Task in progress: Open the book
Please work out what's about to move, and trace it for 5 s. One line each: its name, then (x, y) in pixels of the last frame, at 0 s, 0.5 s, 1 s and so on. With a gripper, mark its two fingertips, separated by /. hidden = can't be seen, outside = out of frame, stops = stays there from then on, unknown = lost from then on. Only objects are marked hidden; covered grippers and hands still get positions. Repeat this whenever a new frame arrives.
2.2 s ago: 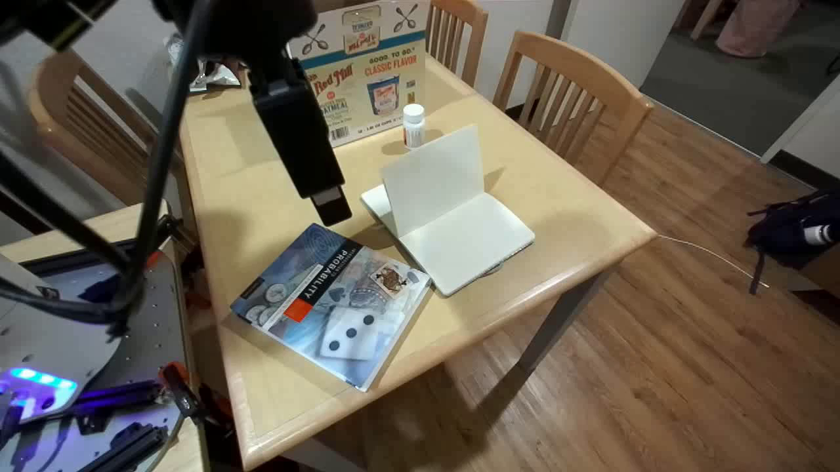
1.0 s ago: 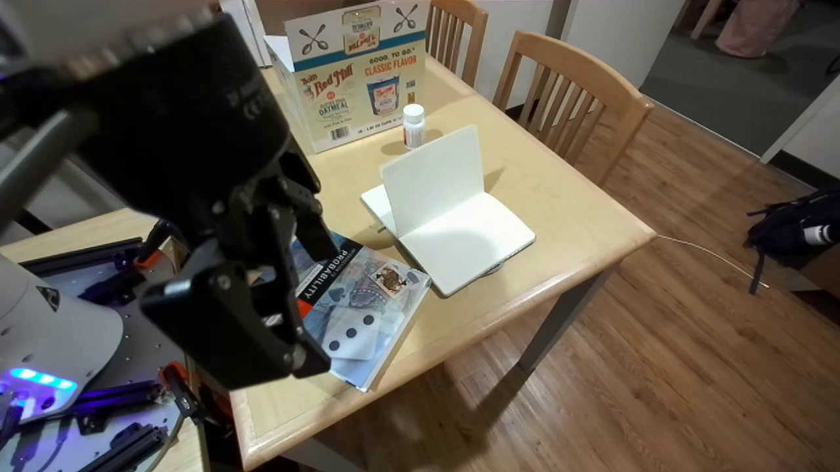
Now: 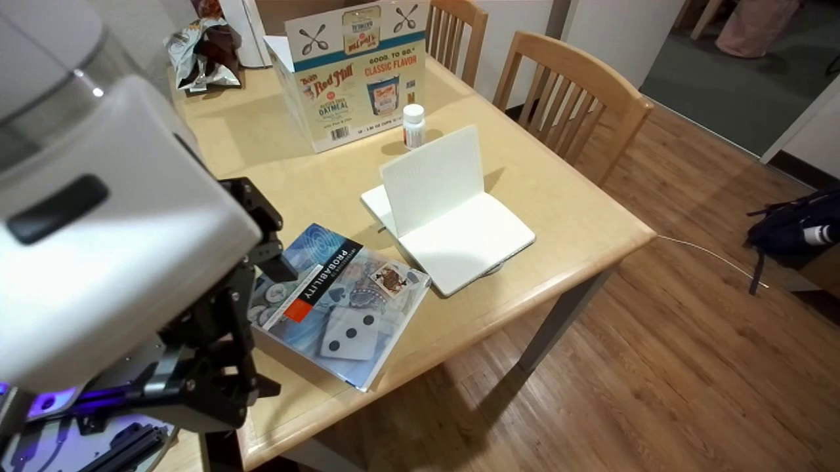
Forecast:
blue probability textbook: (332, 305) (332, 305) (332, 305) (332, 305) (332, 305) (332, 305) (332, 305) (332, 305) (332, 305) (336, 298) (338, 282)
gripper: (268, 389)/(287, 285) (316, 366)/(334, 262) (312, 417)/(345, 314) (267, 436)/(313, 343) (265, 440)/(303, 354) (278, 400)/(301, 328) (278, 388)/(292, 322) (307, 370)/(305, 308) (315, 362)/(312, 330) (319, 354)/(318, 338) (324, 347)/(323, 336)

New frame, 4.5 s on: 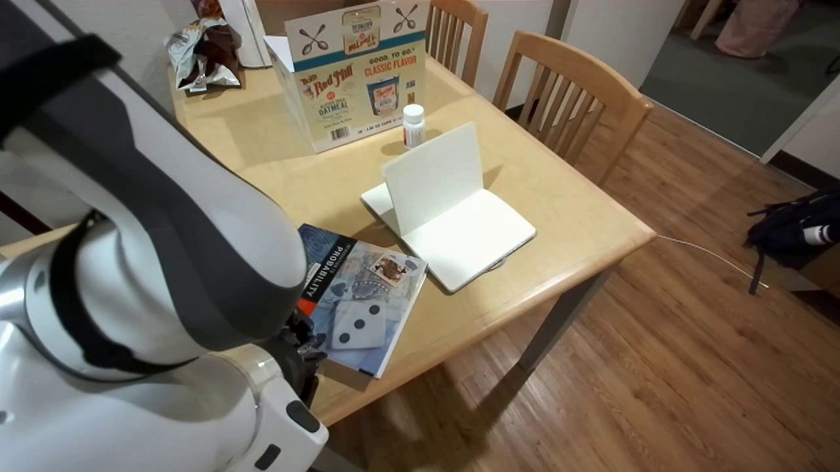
blue probability textbook: (336, 298) (338, 281) (340, 264) (342, 246) (339, 225) (336, 203) (332, 187) (331, 177) (330, 165) (324, 143) (320, 136)
white open notebook: (449, 210) (451, 199) (453, 189) (456, 179) (457, 176) (459, 172) (459, 170) stops
cardboard oatmeal box: (348, 69) (348, 69) (348, 69) (348, 69) (348, 69) (348, 69) (348, 69) (348, 69) (345, 68) (332, 61) (324, 54)
gripper: (319, 353)/(318, 339) (325, 347)/(324, 335) (356, 303)/(354, 293) (355, 283)/(354, 273) (355, 225)/(353, 216) (347, 162)/(344, 154) (323, 126)/(319, 120) (327, 126)/(322, 120) (324, 113)/(319, 107) (315, 89)/(308, 84) (315, 78)/(290, 63)

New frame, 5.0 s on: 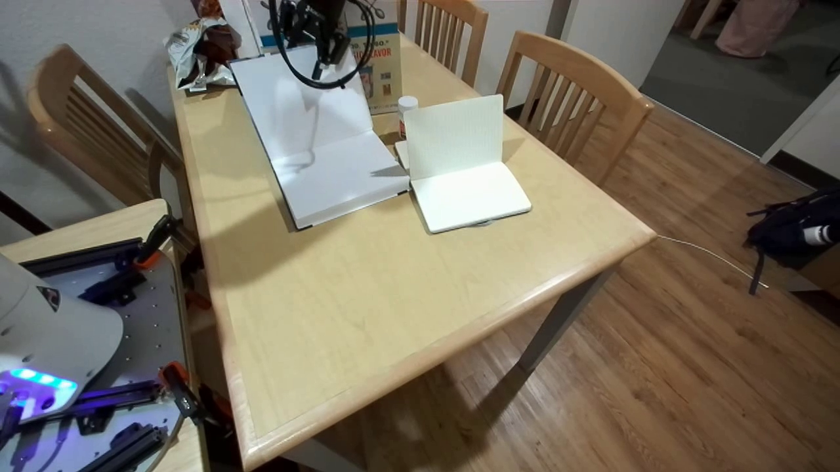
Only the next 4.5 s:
blue probability textbook: (320, 136) (320, 136) (320, 136) (320, 136) (320, 136) (320, 136) (320, 136) (321, 138) (327, 151) (332, 163)
gripper: (315, 78)/(290, 63) (327, 82)/(293, 59) (334, 94)/(304, 66) (334, 95)/(304, 66) (334, 95)/(304, 66) (334, 94)/(304, 66) (349, 86)/(314, 69) (364, 60)/(325, 59) (369, 45)/(332, 49) (369, 45)/(332, 50)

